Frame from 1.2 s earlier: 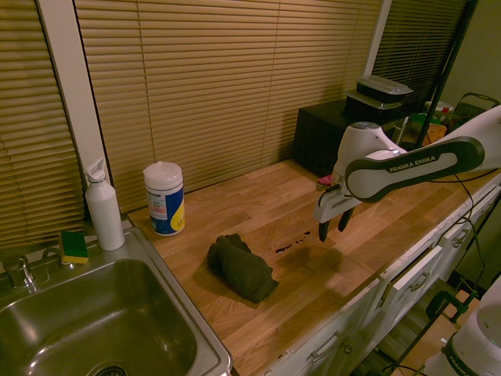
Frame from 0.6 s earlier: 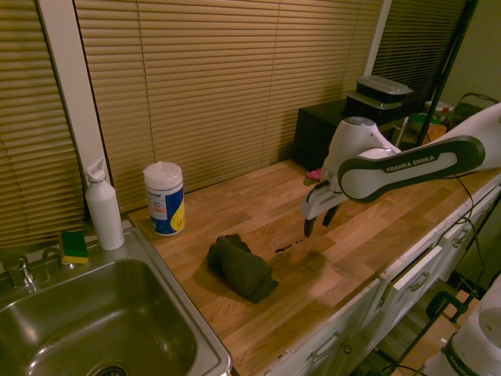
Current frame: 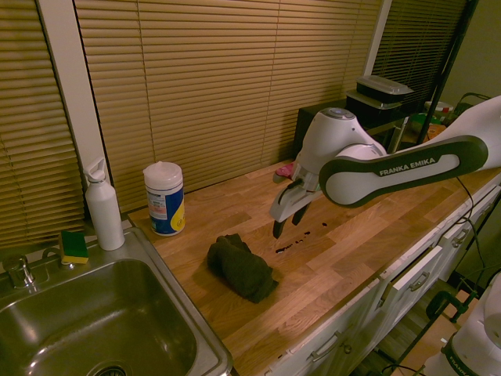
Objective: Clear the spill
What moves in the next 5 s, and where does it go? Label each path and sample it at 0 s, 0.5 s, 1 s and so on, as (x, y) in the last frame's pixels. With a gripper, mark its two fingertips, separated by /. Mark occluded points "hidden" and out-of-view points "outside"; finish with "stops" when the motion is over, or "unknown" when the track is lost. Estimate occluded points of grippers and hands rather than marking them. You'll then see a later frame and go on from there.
dark green towel: (242, 268) (242, 268) (243, 268) (243, 268) (246, 268) (258, 259) (271, 250) (293, 237) (314, 226) (323, 224) (306, 242)
gripper: (292, 223)/(274, 236) (257, 236)/(236, 251) (239, 244)/(217, 258) (246, 245)/(224, 258) (244, 249)/(228, 258) (251, 245)/(245, 249) (274, 234)/(270, 236) (300, 223)/(296, 225) (325, 213)/(321, 215) (327, 215)/(323, 216) (301, 233)/(297, 234)

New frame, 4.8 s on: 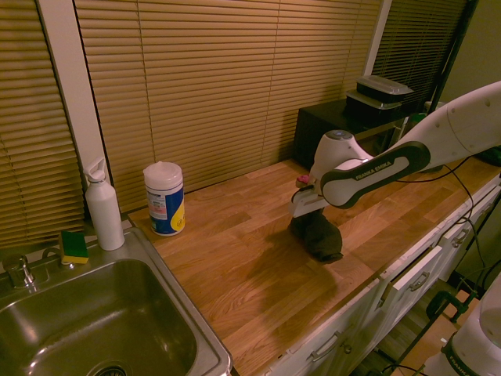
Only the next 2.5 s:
dark green towel: (316, 234) (290, 252) (261, 265) (240, 276) stops
gripper: (312, 225)/(308, 227) (282, 243)/(278, 246) (249, 255)/(245, 258) (224, 267)/(219, 270) (223, 267)/(218, 270) (227, 260)/(211, 270)

